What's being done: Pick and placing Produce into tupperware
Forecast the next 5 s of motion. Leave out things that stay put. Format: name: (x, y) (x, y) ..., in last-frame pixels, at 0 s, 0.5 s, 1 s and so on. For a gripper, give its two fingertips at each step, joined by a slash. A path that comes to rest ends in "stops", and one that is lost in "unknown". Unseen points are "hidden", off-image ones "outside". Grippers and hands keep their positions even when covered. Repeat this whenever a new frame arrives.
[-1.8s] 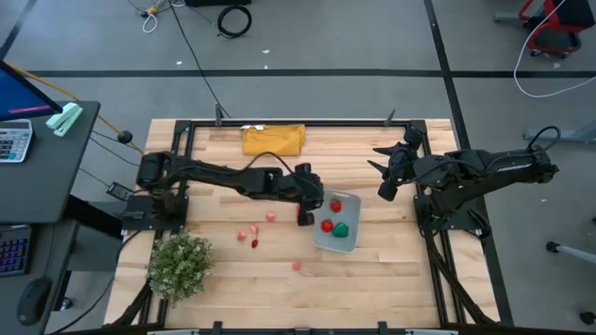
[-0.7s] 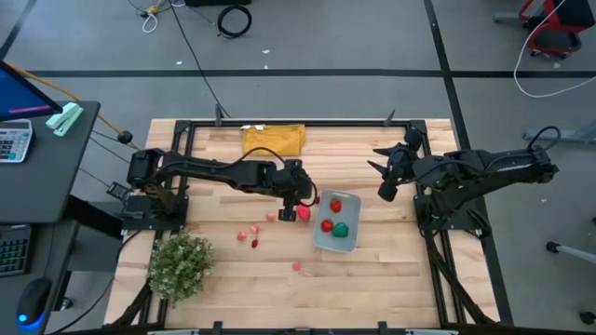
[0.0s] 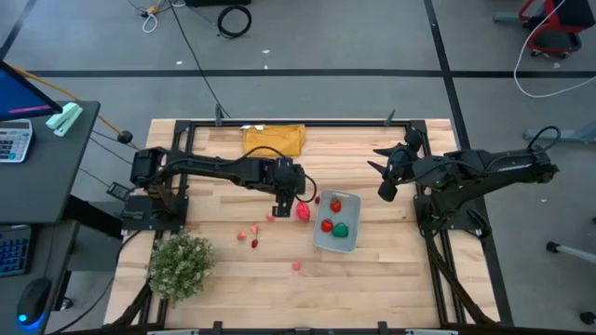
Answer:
robot's left gripper: (295, 188)/(295, 195) (297, 204)/(288, 215) (303, 202)/(294, 212) (308, 207)/(298, 217) (309, 217)/(299, 226) (312, 222)/(303, 231) (313, 222)/(304, 233) (315, 230)/(306, 241) (318, 233)/(309, 244) (321, 234)/(312, 245) (321, 229)/(315, 239)

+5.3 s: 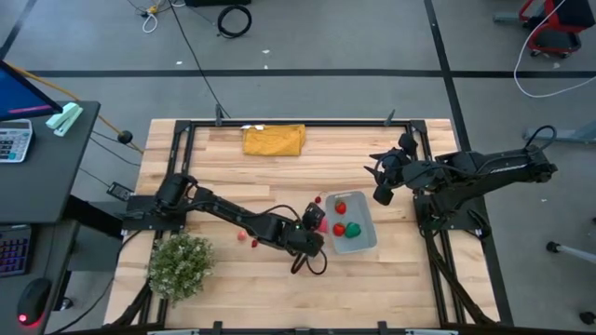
large pink fruit: (321, 224) (335, 217) (341, 217) stops
robot's left gripper: (321, 219)/(316, 228) (339, 215)/(334, 224) (342, 211)/(337, 223) (341, 203)/(336, 215) (322, 193)/(325, 204) (314, 194)/(318, 203) (314, 197)/(318, 205) (316, 195)/(320, 203) (317, 197)/(317, 198) (313, 179)/(313, 179) (330, 196)/(330, 197)

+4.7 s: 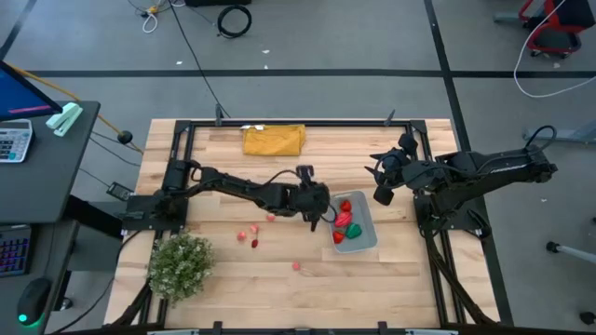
robot's left gripper: (321, 186)/(321, 187) (333, 208)/(333, 208) (335, 214)/(335, 216) (335, 212)/(335, 217) (332, 197)/(332, 207) (281, 200)/(282, 209) (270, 217)/(270, 226) (271, 214)/(271, 221) (283, 212)/(283, 213) (290, 209)/(290, 210) (285, 208)/(284, 218)

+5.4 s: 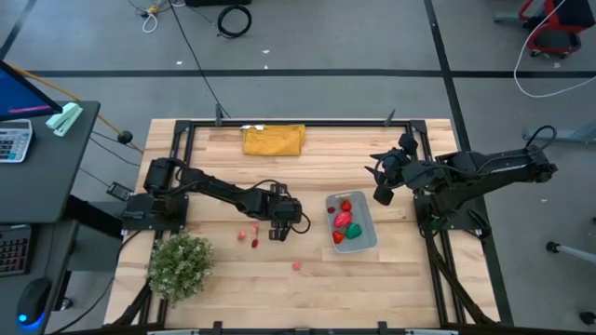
robot's left gripper: (288, 207)/(288, 217) (290, 207)/(290, 209) (330, 195)/(330, 197) (338, 216)/(338, 218) (339, 208)/(339, 218) (307, 199)/(308, 212) (253, 214)/(259, 224) (252, 236)/(257, 245) (254, 240)/(259, 248) (252, 240)/(255, 246) (259, 236)/(259, 236)

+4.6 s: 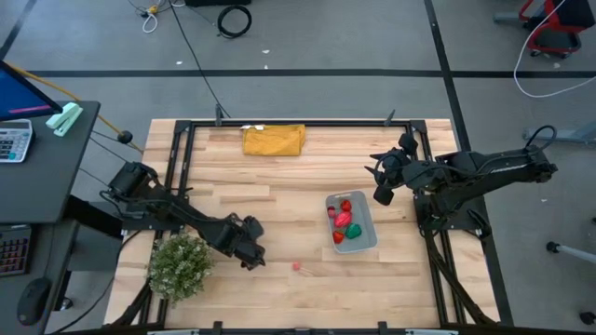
dark red cherry: hidden hidden (338, 195) (352, 207) hidden (357, 217) stops
robot's left gripper: (251, 240)/(253, 244) (273, 233)/(273, 234) (330, 196)/(330, 196) (351, 211)/(351, 212) (344, 207)/(343, 217) (287, 197)/(287, 207) (248, 200)/(252, 209) (238, 228)/(243, 234) (242, 236)/(247, 241) (238, 236)/(241, 240) (238, 236)/(241, 240)
robot's right gripper: (365, 167)/(370, 157) (365, 167)/(370, 157) (365, 167)/(370, 157) (365, 167)/(370, 156) (365, 167)/(370, 156) (365, 169)/(370, 158) (365, 170)/(370, 160) (362, 169)/(367, 158) (343, 177)/(347, 167) (323, 187)/(328, 177) (308, 193)/(312, 182)

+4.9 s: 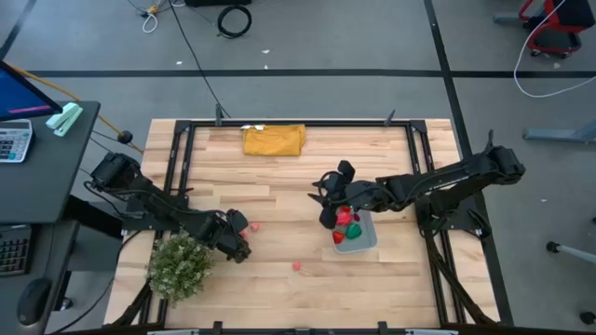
pink cherry: (241, 235) hidden hidden hidden (277, 221) (323, 197) (351, 216) (358, 220) hidden hidden hidden
robot's left gripper: (238, 236)/(241, 240) (243, 235)/(246, 241) (246, 228)/(250, 236) (247, 229)/(250, 235) (281, 220)/(282, 223) (325, 197)/(326, 199) (351, 216)/(352, 220) (335, 206)/(337, 219) (281, 175)/(284, 187) (248, 168)/(254, 179) (245, 177)/(250, 188)
robot's right gripper: (309, 195)/(313, 185) (311, 185)/(315, 175) (312, 185)/(317, 175) (312, 187)/(316, 177) (312, 180)/(317, 171) (322, 180)/(326, 171) (356, 163)/(363, 155) (353, 176)/(359, 168) (329, 211)/(332, 200) (312, 242)/(312, 231) (303, 260)/(301, 250)

